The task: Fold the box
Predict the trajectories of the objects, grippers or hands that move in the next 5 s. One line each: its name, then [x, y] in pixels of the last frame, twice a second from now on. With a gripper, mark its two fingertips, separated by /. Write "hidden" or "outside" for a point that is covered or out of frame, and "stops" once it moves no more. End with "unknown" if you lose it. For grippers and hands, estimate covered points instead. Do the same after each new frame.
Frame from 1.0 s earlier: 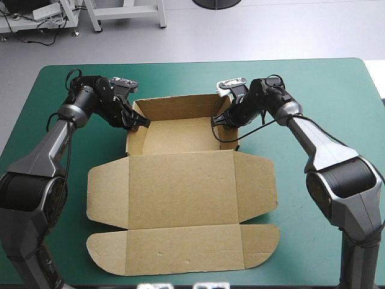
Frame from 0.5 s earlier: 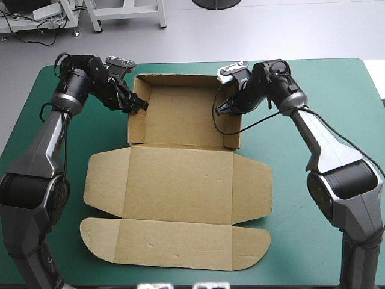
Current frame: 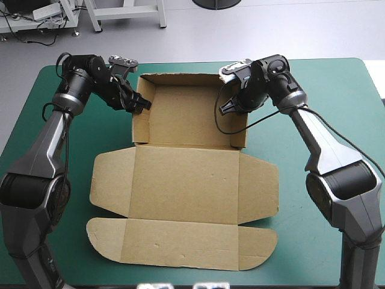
brown cardboard box: [185, 179] [179, 171] [179, 164] [179, 157] [179, 153] [179, 153] [180, 154] [192, 162] [220, 163] [263, 158] [299, 155]
left gripper: [144, 111]/[140, 111] [143, 102]/[139, 102] [139, 96]/[132, 92] [134, 90]/[125, 82] [121, 90]/[115, 79] [97, 93]/[90, 74] [94, 94]/[86, 75] [96, 97]/[89, 79] [93, 118]/[84, 98] [84, 152]/[74, 127] [77, 181]/[66, 152]
right gripper: [236, 113]/[241, 113] [232, 107]/[236, 107] [232, 103]/[237, 104] [233, 100]/[238, 102] [233, 98]/[238, 100] [232, 101]/[237, 103] [230, 106]/[234, 107] [228, 108]/[232, 108] [255, 110]/[260, 110] [306, 112]/[311, 113] [350, 115]/[354, 117]

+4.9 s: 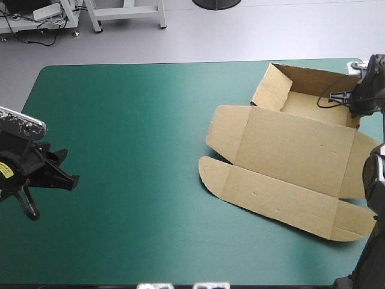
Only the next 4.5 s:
brown cardboard box: [299, 154] [297, 158] [297, 158] [298, 159] [300, 160] [304, 167] [306, 170] stops
left gripper: [77, 181]/[66, 152] [77, 181]/[66, 152] [78, 181]/[66, 152] [78, 181]/[67, 152] [78, 179]/[68, 150] [79, 177]/[69, 147] [79, 176]/[69, 146] [68, 189]/[56, 151] [63, 238]/[49, 187] [80, 269]/[67, 219]
right gripper: [350, 114]/[354, 115] [348, 123]/[353, 125] [348, 124]/[352, 125] [346, 127]/[351, 128] [344, 128]/[352, 129] [347, 112]/[357, 114] [350, 83]/[361, 86] [368, 61]/[376, 63] [373, 168]/[384, 140] [338, 249]/[361, 209]

